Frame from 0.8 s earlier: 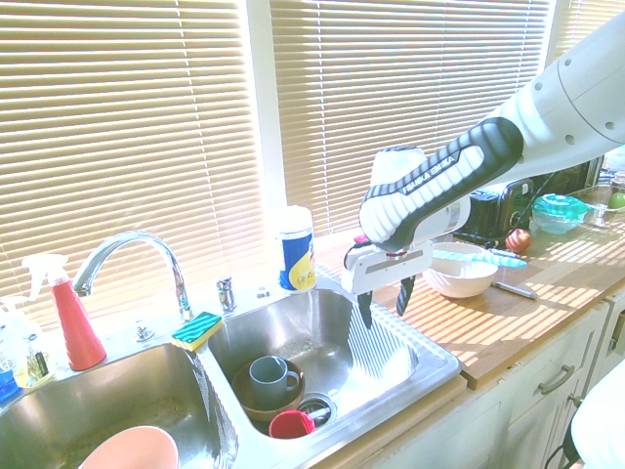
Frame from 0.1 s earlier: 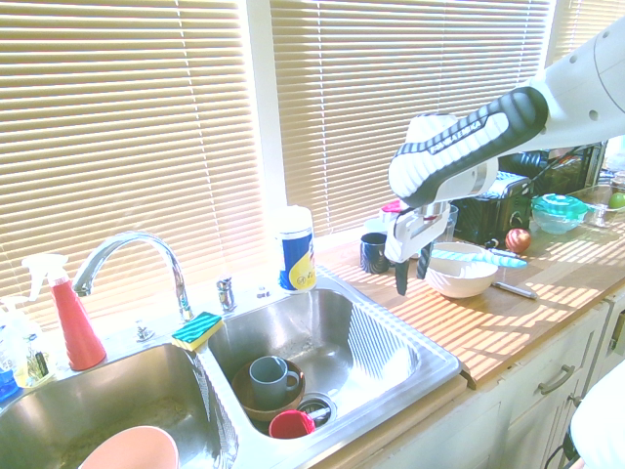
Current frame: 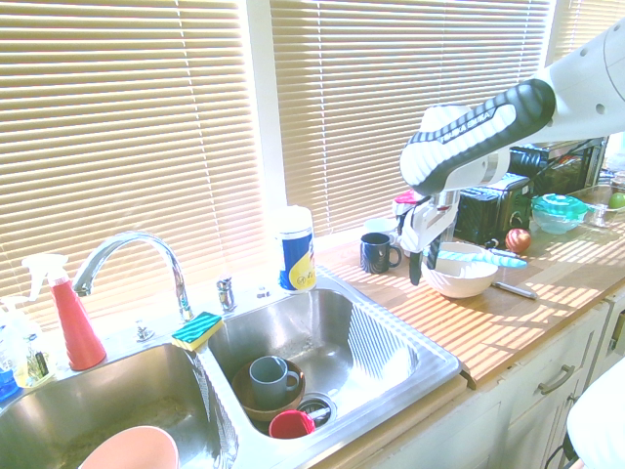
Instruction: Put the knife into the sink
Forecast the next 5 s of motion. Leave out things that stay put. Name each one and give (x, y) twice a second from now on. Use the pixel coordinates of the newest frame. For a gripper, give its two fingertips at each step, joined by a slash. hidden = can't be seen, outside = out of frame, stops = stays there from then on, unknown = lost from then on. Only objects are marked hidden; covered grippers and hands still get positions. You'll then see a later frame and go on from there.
light blue knife: (470, 257) (470, 257) (470, 257) (470, 257) (469, 256) (467, 253) (459, 241) (437, 238) (374, 281) (343, 334) (331, 362)
robot gripper: (415, 285)/(432, 270) (469, 264)/(479, 249) (472, 264)/(481, 249) (476, 263)/(483, 248) (479, 263)/(484, 250) (480, 263)/(483, 255) (471, 249)/(474, 242) (449, 245)/(452, 239) (385, 289)/(390, 284) (352, 343)/(358, 337) (338, 371)/(343, 365)

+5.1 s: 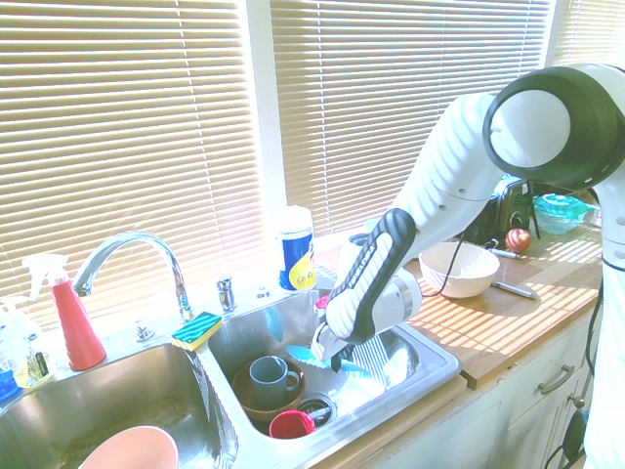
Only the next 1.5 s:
light blue knife: (328, 362) (322, 376) (321, 380) (325, 394)
robot gripper: (335, 371)/(341, 365) (336, 392)/(343, 387) (339, 407)/(346, 402) (339, 411)/(352, 402)

